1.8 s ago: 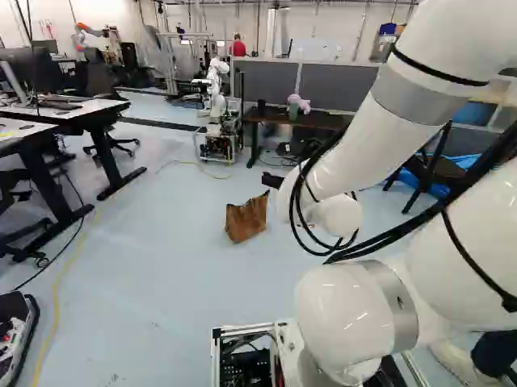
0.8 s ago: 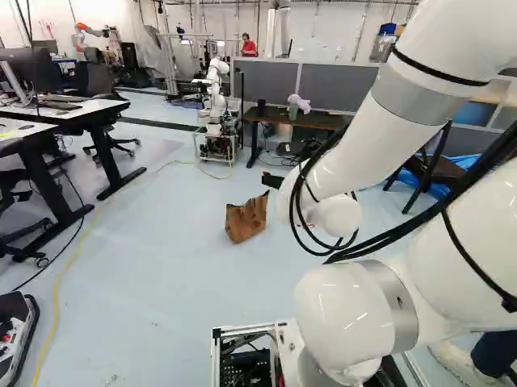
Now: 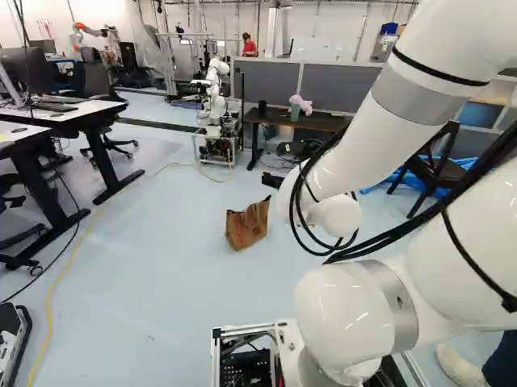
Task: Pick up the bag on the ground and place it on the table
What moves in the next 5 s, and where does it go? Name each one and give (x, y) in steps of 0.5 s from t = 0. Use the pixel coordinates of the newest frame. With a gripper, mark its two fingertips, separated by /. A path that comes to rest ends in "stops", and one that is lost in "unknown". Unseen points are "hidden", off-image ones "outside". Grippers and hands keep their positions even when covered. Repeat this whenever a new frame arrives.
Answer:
brown paper bag: (247, 226) (248, 233) (257, 241) (265, 250) (268, 259) (270, 267) stops
robot's right gripper: (267, 174)/(302, 172) (267, 174)/(302, 172) (267, 174)/(302, 172) (267, 174)/(302, 172) (267, 174)/(302, 172) (267, 173)/(302, 172) (266, 173)/(299, 172) (264, 174)/(296, 173) (264, 179)/(295, 178) (265, 188)/(294, 188) (263, 196)/(292, 196)

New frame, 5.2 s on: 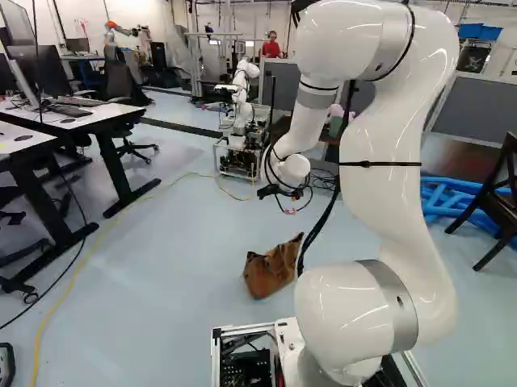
robot's right gripper: (263, 199)/(291, 200) (263, 211)/(290, 212) (263, 216)/(290, 222) (263, 219)/(288, 231) (264, 222)/(285, 239) (265, 226)/(282, 246) (265, 230)/(282, 250) (264, 235)/(281, 255) (264, 240)/(280, 260) (264, 243)/(280, 262) (263, 246)/(279, 265)

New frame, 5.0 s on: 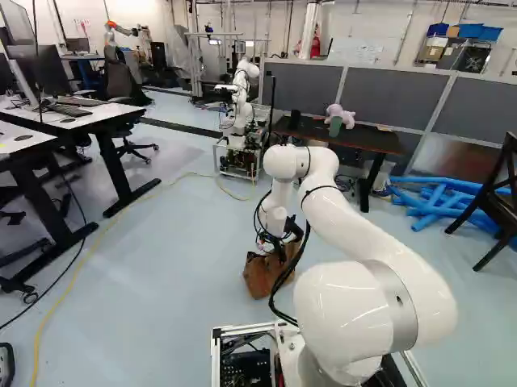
brown paper bag: (271, 268) (270, 267) (269, 266) (268, 263) (269, 261) (270, 259) (271, 257) (271, 256) (271, 254) (270, 252) (271, 249)
robot's right gripper: (263, 246)/(279, 265) (266, 252)/(275, 262) (270, 256)/(271, 257) (271, 254)/(271, 254) (272, 252)/(272, 252) (273, 249)/(273, 250) (273, 246)/(274, 247) (275, 243)/(275, 244) (275, 240)/(275, 241) (274, 237)/(274, 238) (275, 235)/(275, 236)

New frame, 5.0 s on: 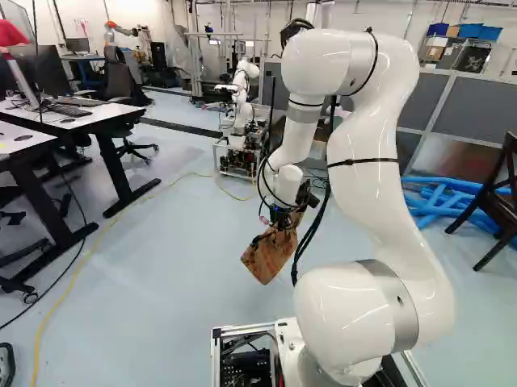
brown paper bag: (271, 249) (275, 248) (279, 246) (282, 244) (282, 241) (283, 237) (282, 233) (280, 227) (279, 220) (280, 212) (280, 205)
robot's right gripper: (275, 235)/(275, 236) (278, 233)/(279, 233) (283, 232)/(284, 233) (287, 231)/(288, 232) (291, 230)/(292, 231) (290, 226)/(291, 227) (287, 218)/(288, 219) (286, 210)/(286, 211) (286, 202)/(286, 203) (286, 194)/(287, 195) (289, 186)/(290, 187)

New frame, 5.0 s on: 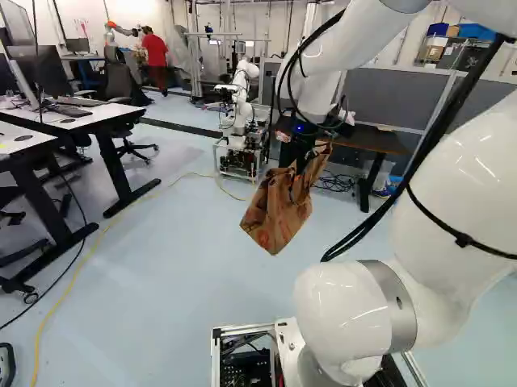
brown paper bag: (280, 205) (289, 195) (299, 185) (309, 175) (314, 163) (300, 153) stops
robot's right gripper: (289, 186)/(290, 187) (296, 178)/(297, 178) (305, 168)/(306, 168) (316, 157)/(317, 157) (321, 144)/(322, 144) (307, 135)/(308, 136) stops

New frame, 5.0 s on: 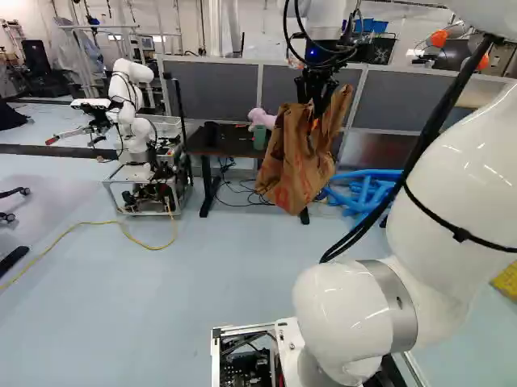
brown paper bag: (299, 154) (299, 154) (299, 154) (298, 154) (299, 154) (299, 151) (298, 144) (294, 138) (290, 137) (285, 140) (280, 145)
robot's right gripper: (307, 135)/(308, 136) (307, 135)/(308, 136) (307, 135)/(308, 136) (307, 135)/(308, 136) (307, 135)/(308, 136) (306, 133)/(307, 134) (305, 128)/(306, 129) (300, 124)/(301, 124) (296, 121)/(297, 122) (290, 127)/(291, 127) (283, 132)/(284, 132)

